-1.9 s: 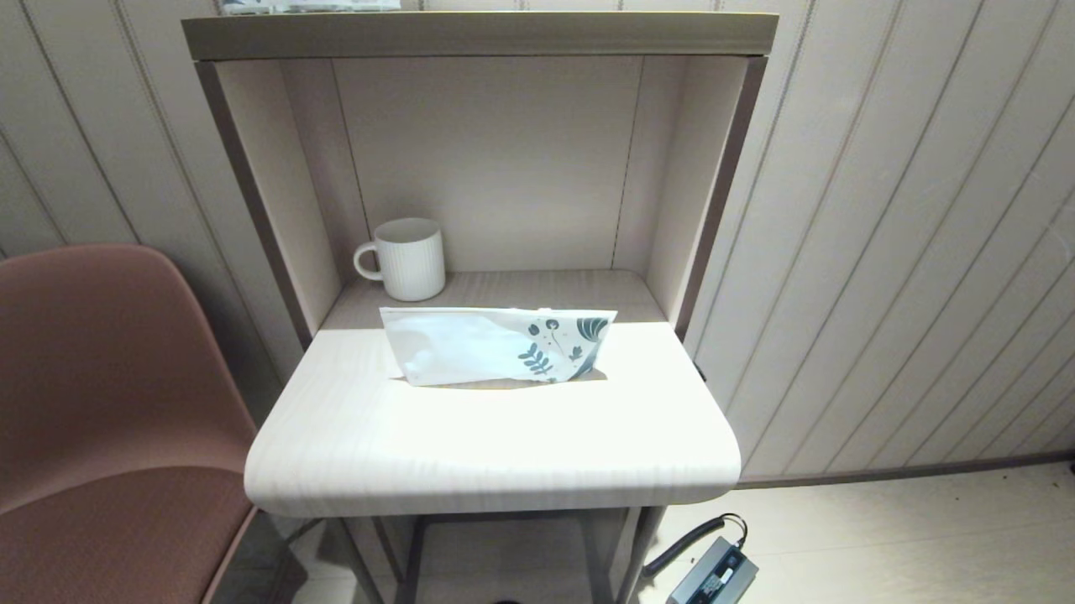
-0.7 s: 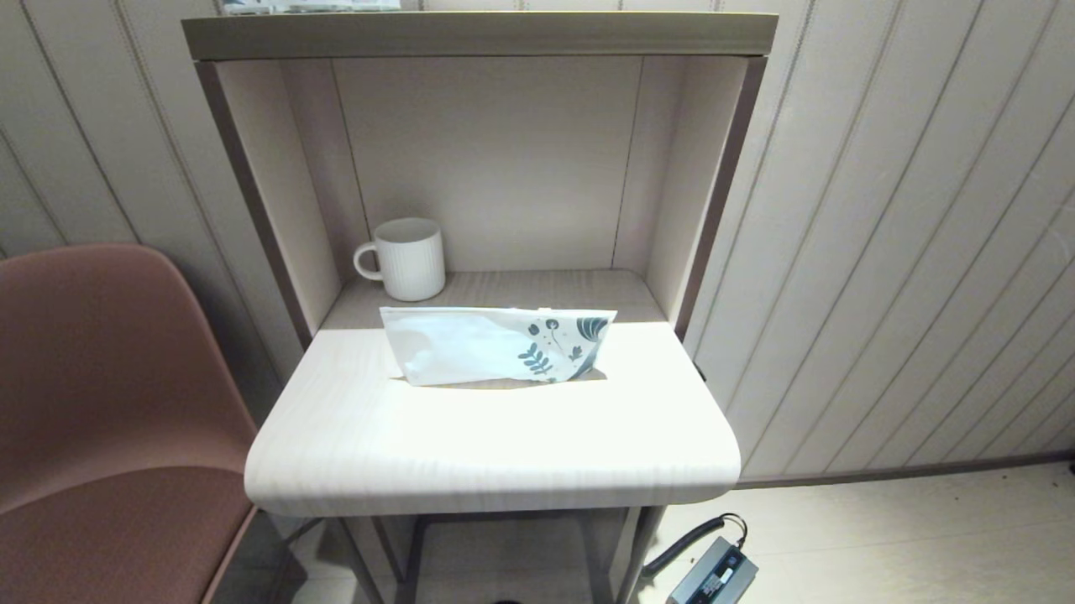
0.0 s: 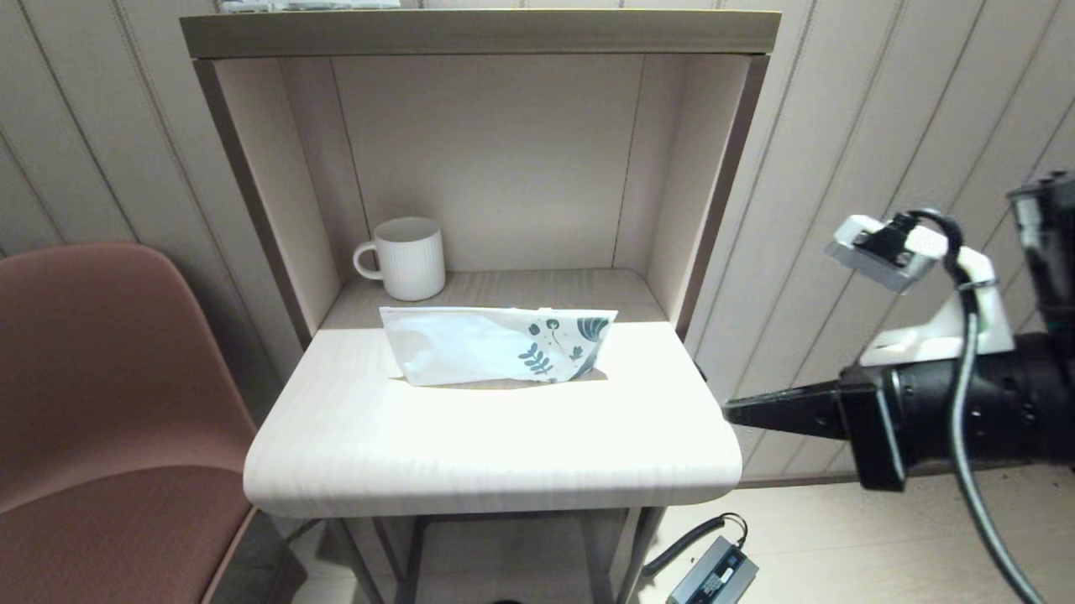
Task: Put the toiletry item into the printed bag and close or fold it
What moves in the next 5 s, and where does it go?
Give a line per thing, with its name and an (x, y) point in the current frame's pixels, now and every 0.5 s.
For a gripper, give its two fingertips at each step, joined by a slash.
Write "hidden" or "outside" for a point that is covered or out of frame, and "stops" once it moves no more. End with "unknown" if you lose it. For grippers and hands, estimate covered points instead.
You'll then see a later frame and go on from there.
white leaf-printed zip bag: (497, 346) (497, 346) (497, 346) (497, 346) (497, 346) (497, 346) (502, 331) (539, 326) (587, 324) (630, 367) (564, 399)
robot's left gripper: outside outside outside outside outside outside outside outside outside outside (186, 105)/(184, 104)
robot's right gripper: (723, 412)/(724, 410) (652, 361)/(653, 360) (625, 358)/(654, 342) (572, 348)/(609, 326) (549, 356)/(586, 326) (540, 357)/(578, 323) (544, 346)/(560, 330) (556, 345)/(557, 344) (620, 295)/(621, 293) (697, 383)/(698, 379) (621, 408)/(622, 404)

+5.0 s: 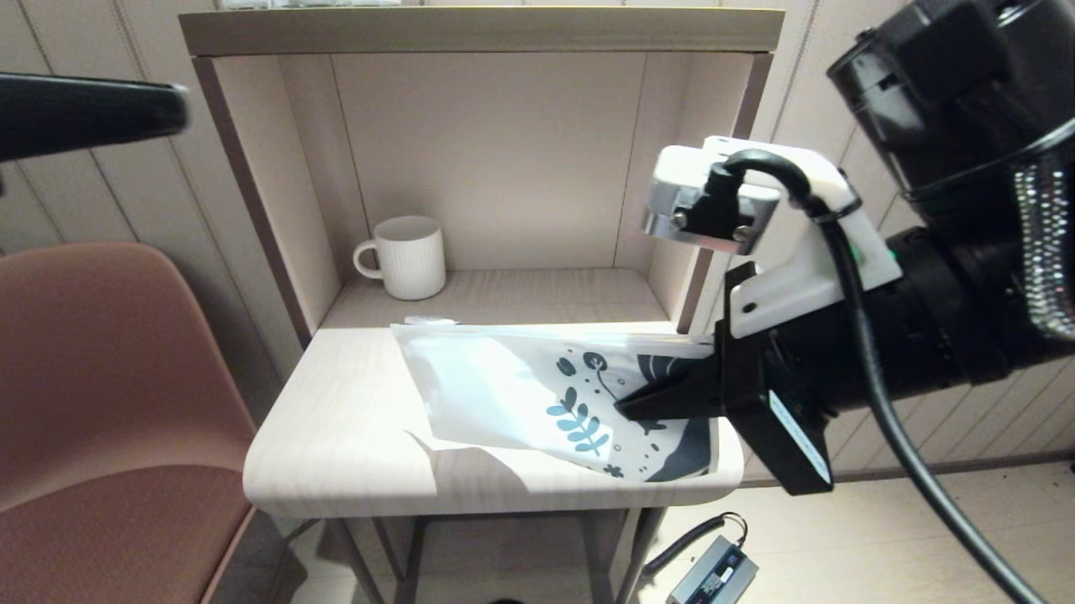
white leaf-printed zip bag: (564, 399) (541, 379) (537, 408) (527, 393) (515, 383) (510, 385) (512, 386) (514, 367) (507, 366) (499, 366) (494, 369)
robot's left gripper: (186, 105)/(184, 104) (443, 211)/(447, 231) (453, 320)/(457, 367) (462, 314)/(462, 317) (491, 283)/(508, 335) (526, 284)/(556, 359) (530, 276)/(566, 363) (529, 291)/(565, 386) (533, 271)/(571, 366) (539, 303)/(556, 349) (545, 333)/(547, 338)
robot's right gripper: (621, 408)/(622, 404) (596, 383)/(597, 379) (594, 409)/(596, 405) (588, 396)/(589, 392) (563, 390)/(565, 385) (564, 395)/(566, 391) (568, 393)/(569, 389) (571, 376)/(573, 372) (566, 371)/(568, 367) stops

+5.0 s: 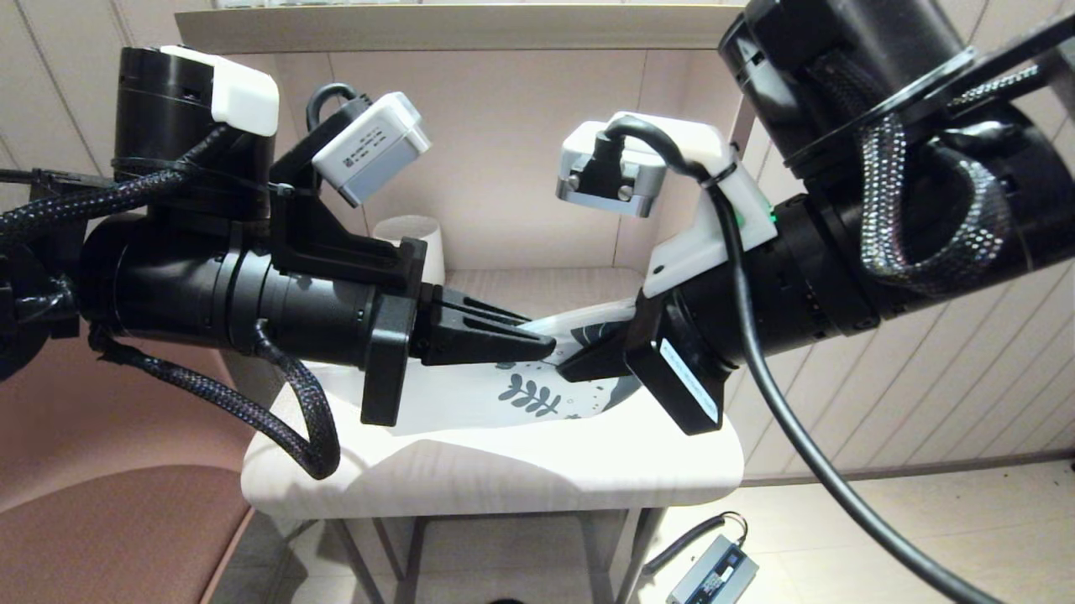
white leaf-printed zip bag: (494, 369) (495, 374) (503, 363) (517, 350) (522, 355) (528, 360) (526, 361) (524, 361) (527, 359) (530, 342) (513, 325)
robot's left gripper: (545, 333)/(547, 338) (543, 348)/(544, 353) (533, 352)/(534, 356) (488, 356)/(489, 361) (437, 379)/(437, 383) (430, 398)/(431, 403) (425, 406)/(426, 411) (421, 414)/(421, 419) (425, 405)/(425, 412) (416, 368)/(420, 425) (413, 363)/(416, 436)
robot's right gripper: (562, 372)/(563, 368) (575, 359)/(577, 355) (594, 337)/(596, 334) (608, 315)/(610, 312) (616, 304)/(617, 301) (618, 298)/(620, 295) (615, 294)/(616, 291) (615, 291)/(617, 288) (614, 295)/(616, 292) (614, 297)/(616, 294) (606, 304)/(607, 301)

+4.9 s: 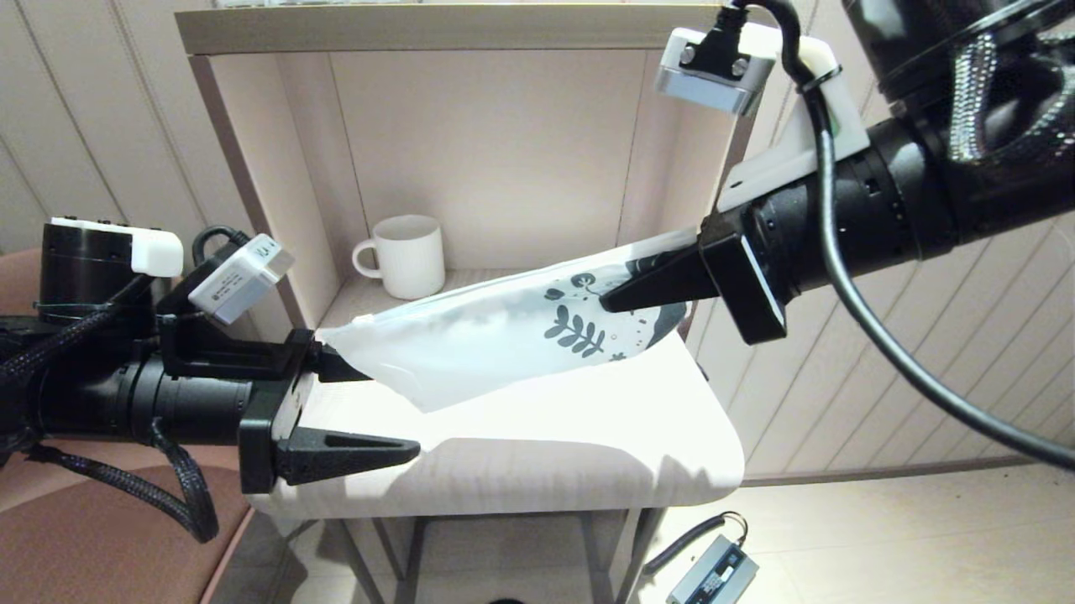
white leaf-printed zip bag: (512, 325) (517, 325) (521, 325) (522, 327) (521, 330) (518, 334) (515, 342) (493, 366) (505, 372) (520, 375) (529, 375)
robot's left gripper: (412, 366)/(415, 438) (423, 337)/(425, 412) (434, 315)/(441, 386) (435, 317)/(441, 389) (434, 307)/(437, 381) (436, 320)/(436, 366) (436, 347)/(436, 349) stops
robot's right gripper: (606, 302)/(608, 299) (601, 317)/(603, 314) (597, 322)/(599, 320) (598, 324)/(600, 321) (596, 329)/(597, 326) (596, 328)/(597, 325) (594, 331)/(596, 328) (545, 372)/(547, 368) (552, 369)/(553, 366) (608, 375)/(609, 372) (618, 382)/(619, 379)

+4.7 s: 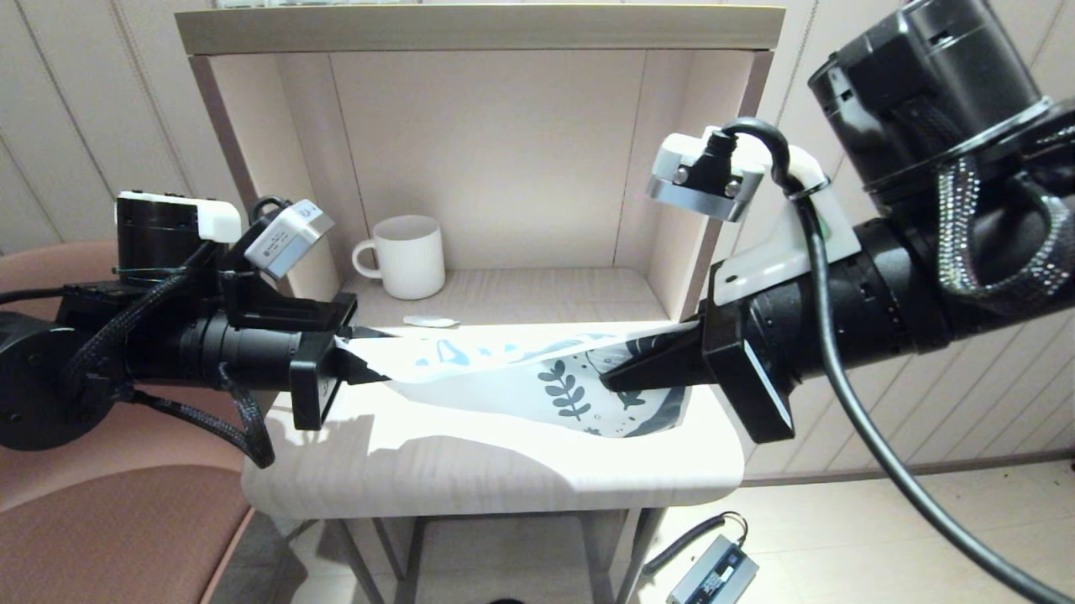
white leaf-printed zip bag: (527, 376) (531, 375) (534, 374) (533, 372) (527, 368) (506, 353) (427, 297) (349, 283) (312, 275) (297, 283) (291, 298)
robot's left gripper: (443, 350)/(443, 352) (443, 350)/(443, 352) (443, 351)/(443, 353) (443, 351)/(443, 353) (443, 352)/(443, 354) (443, 343)/(443, 344) (364, 299)/(364, 300) (288, 292)/(288, 293) (242, 277)/(243, 278) (232, 291)/(233, 292) (229, 308)/(229, 310)
robot's right gripper: (610, 382)/(611, 378) (621, 380)/(622, 377) (615, 384)/(616, 380) (612, 382)/(613, 377) (598, 415)/(618, 347) (642, 364)/(673, 290) (611, 330)/(671, 284) (545, 340)/(600, 302) (503, 350)/(525, 334) (480, 336)/(482, 334) (455, 343)/(468, 334)

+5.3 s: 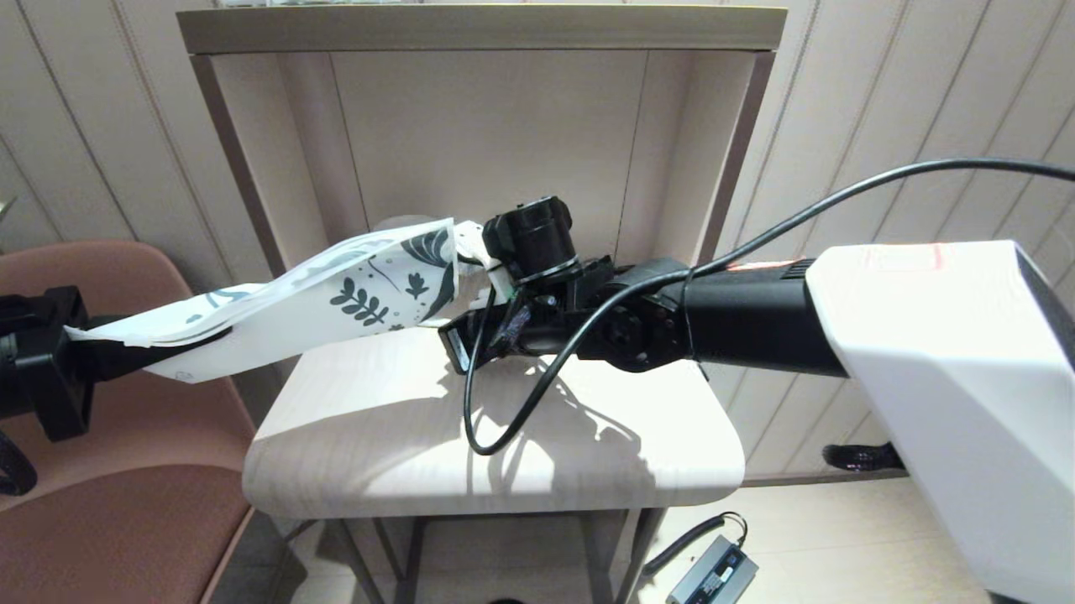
white leaf-printed zip bag: (287, 304) (284, 315) (282, 317) (279, 318) (277, 322) (281, 326) (286, 331) (289, 334) (287, 334) (290, 337) (309, 352)
robot's left gripper: (225, 317)/(225, 318) (223, 329)/(224, 331) (222, 333)/(223, 334) (219, 335)/(220, 336) (214, 336)/(214, 338) (216, 343)/(217, 344) (220, 343)/(220, 345) (221, 347)/(221, 349) (219, 347)/(219, 349) (220, 352)/(221, 353) (240, 361)/(241, 363)
robot's right gripper: (450, 330)/(452, 329) (450, 335)/(452, 334) (446, 326)/(449, 325) (432, 322)/(463, 306) (413, 337)/(466, 309) (425, 358)/(478, 329) (422, 366)/(475, 336) (431, 364)/(471, 341) (448, 353)/(456, 349) (453, 349)/(459, 346) (486, 314)/(492, 312)

